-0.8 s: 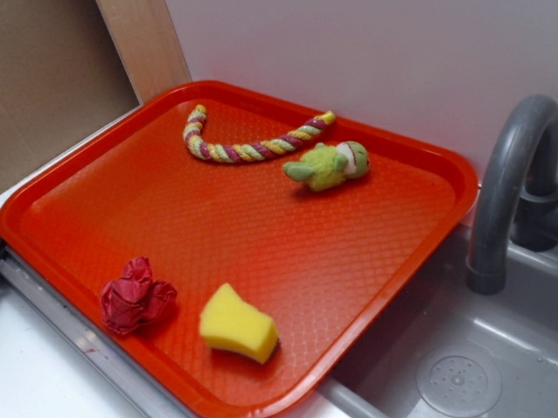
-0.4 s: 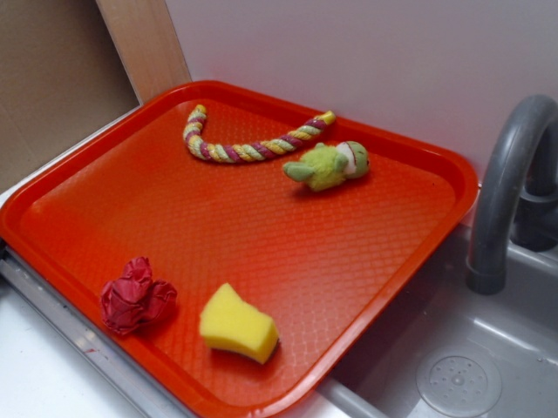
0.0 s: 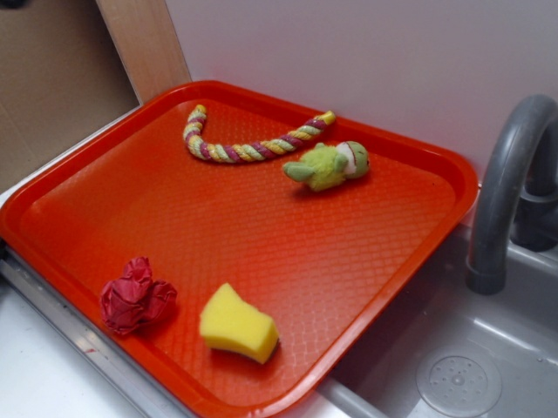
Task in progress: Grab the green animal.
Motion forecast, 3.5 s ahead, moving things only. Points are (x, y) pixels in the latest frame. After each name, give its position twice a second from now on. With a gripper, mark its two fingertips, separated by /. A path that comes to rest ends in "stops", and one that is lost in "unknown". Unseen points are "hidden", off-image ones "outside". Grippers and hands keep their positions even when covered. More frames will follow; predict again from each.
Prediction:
green plush animal: (327, 166) (327, 166) (327, 166) (327, 166) (330, 162) (324, 151) (283, 127) (166, 28)
robot's right gripper: outside (179, 1)/(201, 7) (277, 48)/(306, 71) (293, 117)/(330, 147) (317, 168)/(354, 200) (316, 169)/(345, 191) (274, 143)/(296, 153) (141, 40)/(163, 41)

